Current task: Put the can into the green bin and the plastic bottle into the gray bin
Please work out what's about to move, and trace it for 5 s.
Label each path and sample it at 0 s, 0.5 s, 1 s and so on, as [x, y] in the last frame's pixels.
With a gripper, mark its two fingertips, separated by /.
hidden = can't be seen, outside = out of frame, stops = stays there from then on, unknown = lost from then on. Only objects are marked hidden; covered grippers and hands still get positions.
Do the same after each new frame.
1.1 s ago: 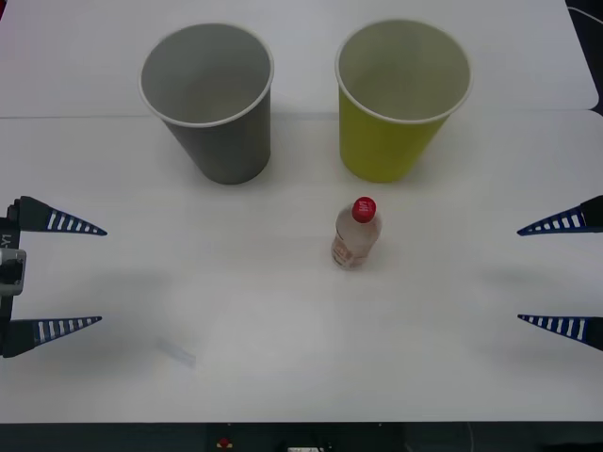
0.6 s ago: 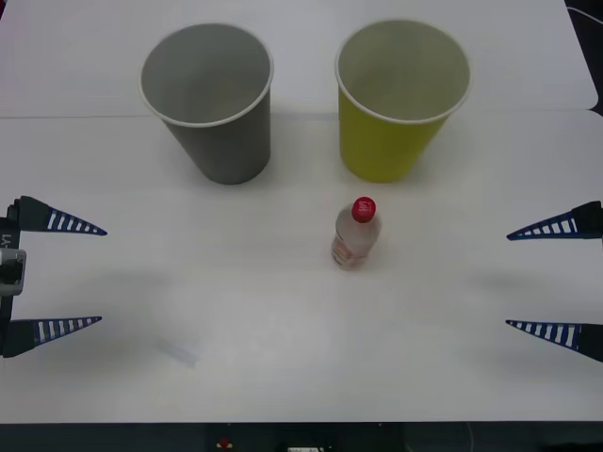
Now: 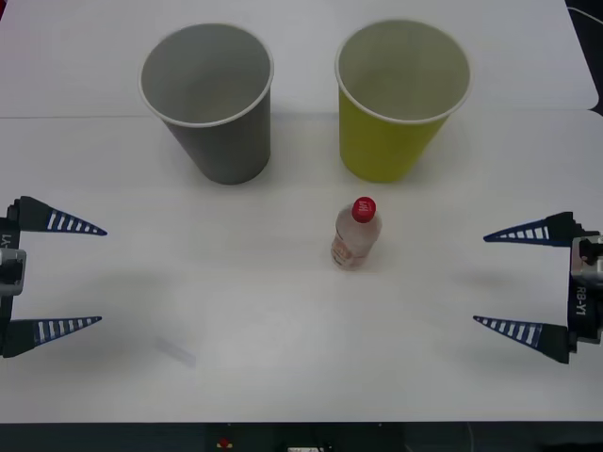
plastic bottle with red cap: [356, 235] [356, 235] [356, 235] [357, 235] [357, 235] [357, 235] [358, 234] [367, 230] [401, 225] [435, 206] [419, 166]
robot's right gripper: [479, 315]/[488, 242] [448, 310]/[463, 243] [421, 299]/[438, 239] [387, 282]/[409, 230] [354, 267]/[378, 219] [331, 258]/[357, 211] [338, 243]/[348, 225] [344, 241]/[350, 229] [378, 239]/[382, 226] [417, 223]/[420, 209] [403, 190]/[408, 177]

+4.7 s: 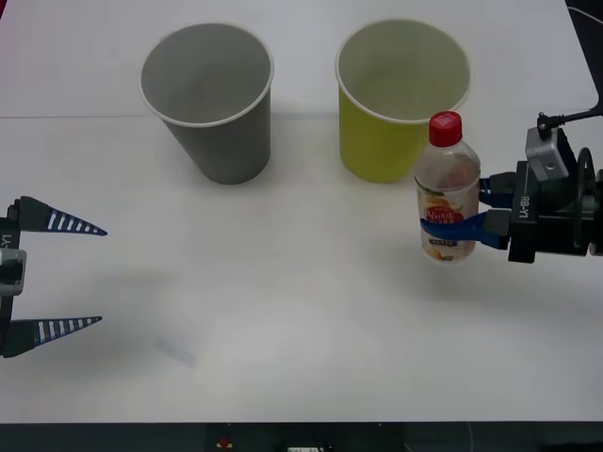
plastic bottle with red cap: [448, 191] [394, 143] [321, 93] [277, 47] [232, 26] [197, 26] [186, 45] [211, 93] [227, 124] [230, 136] [230, 136]
robot's right gripper: [423, 210]/[427, 196] [372, 169]/[378, 155] [298, 116]/[306, 105] [250, 45]/[260, 36] [213, 26]/[225, 16] [171, 19]/[183, 10] [163, 31]/[181, 15] [152, 41]/outside [203, 57]/[242, 10] [269, 104]/[299, 45] [350, 170]/[361, 99]

